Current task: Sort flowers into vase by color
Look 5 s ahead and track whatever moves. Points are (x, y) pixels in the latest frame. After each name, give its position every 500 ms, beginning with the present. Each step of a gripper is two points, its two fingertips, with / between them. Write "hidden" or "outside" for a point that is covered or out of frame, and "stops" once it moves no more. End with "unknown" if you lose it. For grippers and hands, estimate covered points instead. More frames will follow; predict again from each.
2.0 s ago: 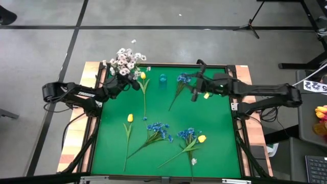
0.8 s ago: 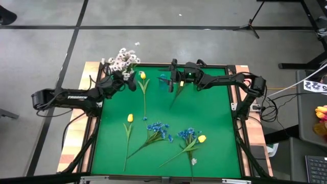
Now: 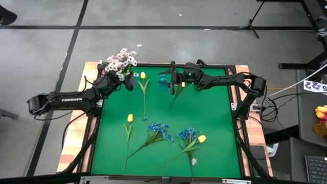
white flower bunch: (122, 65) (122, 65) (122, 65) (121, 65) (119, 67) (116, 69) (115, 69) (116, 69) (117, 69) stops
purple glass vase: (131, 80) (131, 80) (130, 80) (129, 80) (128, 82) (125, 85) stops
robot's left gripper: (127, 66)/(133, 71) (127, 67)/(134, 72) (126, 66)/(132, 72) (119, 63)/(126, 68) (114, 61)/(122, 66) (112, 60)/(119, 65) (117, 64)/(124, 69) (121, 66)/(127, 71) (120, 65)/(126, 70) (122, 65)/(127, 70) (125, 65)/(130, 70)
robot's right gripper: (157, 81)/(157, 74) (158, 82)/(158, 75) (158, 83)/(158, 76) (158, 83)/(158, 76) (158, 83)/(158, 76) (158, 83)/(158, 76) (157, 88)/(156, 81) (141, 89)/(142, 82) (131, 87)/(131, 79) (131, 83)/(133, 73) (131, 84)/(133, 75)

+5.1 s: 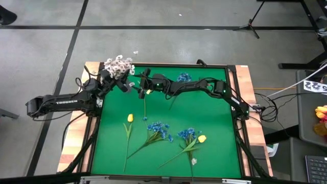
robot's left gripper: (125, 65)/(130, 70) (127, 65)/(131, 71) (127, 66)/(131, 71) (129, 68)/(132, 73) (124, 65)/(127, 70) (114, 61)/(117, 66) (107, 58)/(109, 64) (102, 57)/(103, 62) (100, 84)/(95, 94) (104, 103)/(96, 112) (121, 116)/(113, 124)
robot's right gripper: (131, 84)/(133, 75) (125, 81)/(128, 71) (124, 84)/(127, 73) (126, 79)/(128, 71) (127, 74)/(128, 73) (128, 74)/(128, 73) (127, 76)/(128, 74) (128, 80)/(129, 73) (131, 84)/(131, 76) (147, 82)/(145, 74) (165, 73)/(163, 65)

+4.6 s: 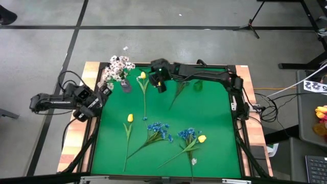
blue flower bunch: (153, 136) (153, 136) (153, 136) (153, 136) (153, 136) (153, 136) (153, 136) (153, 136) (154, 136) (158, 129) (165, 109)
robot's left gripper: (104, 106)/(95, 115) (125, 118)/(118, 127) (143, 118)/(141, 126) (146, 105)/(150, 111) (152, 122)/(153, 130) (146, 135)/(146, 142) (142, 138)/(144, 146) (142, 141)/(143, 148) (142, 140)/(143, 145) (146, 141)/(147, 142) (155, 115)/(155, 115)
robot's right gripper: (151, 80)/(149, 72) (168, 71)/(166, 62) (183, 60)/(183, 50) (187, 59)/(187, 49) (191, 69)/(191, 59) (192, 72)/(192, 62) (189, 69)/(189, 59) (191, 71)/(190, 61) (191, 72)/(190, 62) (191, 72)/(190, 62) (200, 67)/(200, 57)

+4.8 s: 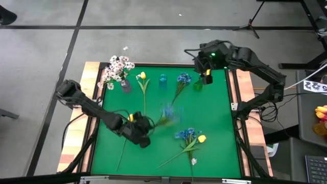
blue flower bunch: (163, 120) (168, 92) (173, 65) (167, 57) (164, 57) (164, 58) (164, 60) (164, 64) stops
robot's left gripper: (152, 128)/(153, 129) (163, 104)/(163, 104) (173, 78)/(173, 79) (163, 65)/(164, 65) (166, 70)/(166, 70) (164, 67)/(164, 67) (165, 68)/(165, 69) (164, 69)/(167, 72) (159, 71)/(165, 75) (165, 90)/(170, 95) (176, 90)/(180, 95)
robot's right gripper: (194, 70)/(193, 60) (210, 64)/(212, 53) (213, 64)/(215, 53) (213, 65)/(215, 54) (213, 65)/(215, 54) (213, 65)/(215, 54) (214, 66)/(215, 55) stops

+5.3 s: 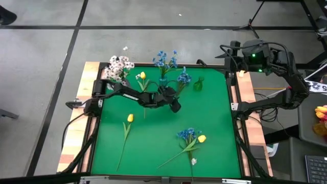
blue flower bunch: (180, 87) (180, 87) (182, 88) (184, 89) (188, 88) (193, 87) (188, 82) (175, 75) (174, 72) (173, 71) (176, 71)
robot's left gripper: (175, 93)/(179, 97) (176, 94)/(180, 99) (175, 96)/(177, 98) (176, 97)/(176, 97) (176, 95)/(176, 95) (181, 99)/(181, 99) (174, 93)/(174, 94) (168, 82)/(168, 83) (170, 85)/(170, 85) (170, 82)/(170, 82) (172, 82)/(172, 82)
robot's right gripper: (214, 69)/(215, 58) (214, 70)/(215, 59) (214, 70)/(215, 59) (214, 70)/(215, 59) (214, 69)/(215, 59) (216, 68)/(217, 57) (225, 67)/(227, 56) (223, 68)/(225, 57) (200, 79)/(200, 67) (179, 85)/(179, 73) (169, 85)/(168, 73)

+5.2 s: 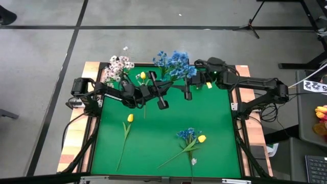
blue flower bunch: (165, 65) (165, 65) (165, 65) (165, 65) (165, 65) (165, 65) (165, 65) (165, 65) (165, 66) (166, 68) (167, 72)
blue flower bunch: (178, 72) (178, 79) (176, 81) (173, 83) (170, 85) (167, 83) (160, 77) (151, 76) (154, 68) (157, 67) (159, 69)
robot's left gripper: (172, 82)/(172, 82) (173, 80)/(173, 82) (173, 77)/(176, 82) (174, 78)/(178, 84) (176, 79)/(178, 84) (177, 82)/(177, 82) (172, 77)/(172, 77) (160, 76)/(160, 76) (160, 71)/(160, 71) (161, 74)/(161, 74) (161, 76)/(161, 76)
robot's right gripper: (168, 85)/(167, 75) (167, 80)/(167, 79) (167, 81)/(167, 80) (168, 84)/(168, 83) (169, 84)/(169, 83) (169, 85)/(169, 83) (187, 84)/(186, 75) (214, 76)/(216, 66) (215, 79)/(217, 70) stops

